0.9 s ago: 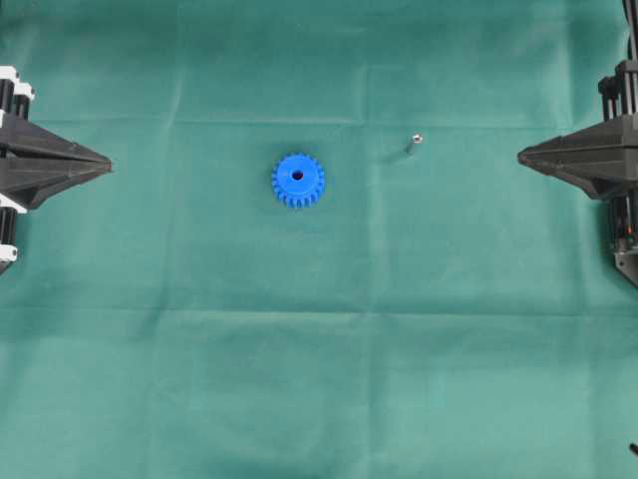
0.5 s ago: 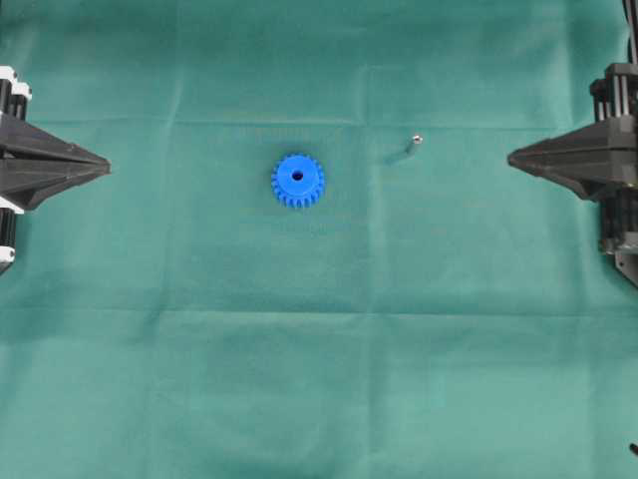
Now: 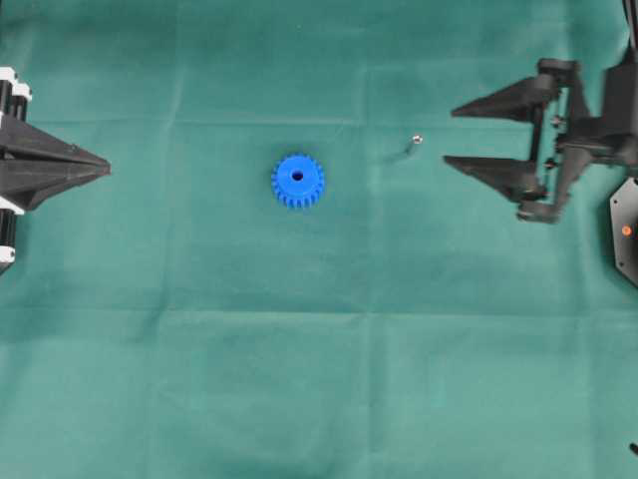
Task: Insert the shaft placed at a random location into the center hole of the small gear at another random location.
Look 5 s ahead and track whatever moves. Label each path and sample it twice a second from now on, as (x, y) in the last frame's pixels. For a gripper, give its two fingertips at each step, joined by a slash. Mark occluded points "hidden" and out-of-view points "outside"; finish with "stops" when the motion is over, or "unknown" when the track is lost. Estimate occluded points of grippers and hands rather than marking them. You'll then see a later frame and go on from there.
small metal shaft: (414, 144) (414, 144) (414, 144) (414, 144) hidden hidden hidden (299, 167) hidden hidden hidden
robot's right gripper: (438, 164)/(446, 104) (403, 157)/(418, 102) (394, 153)/(406, 114) (399, 137)/(401, 130) (404, 122)/(406, 114) (400, 120)/(402, 112) (327, 144)/(328, 136) (278, 161)/(279, 152) (278, 167)/(279, 159) (275, 168)/(276, 160) (273, 157)/(275, 149)

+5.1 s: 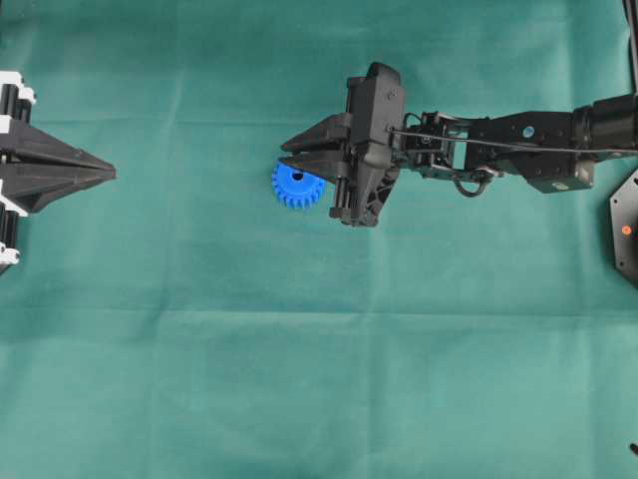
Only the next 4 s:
robot's right gripper: (274, 157)/(276, 149) (276, 164)/(277, 156) (278, 170)/(279, 163) (278, 174)/(279, 166) (271, 192)/(278, 145) (266, 185)/(274, 133) (282, 182)/(290, 128) (353, 181)/(360, 124) (407, 183)/(413, 125)

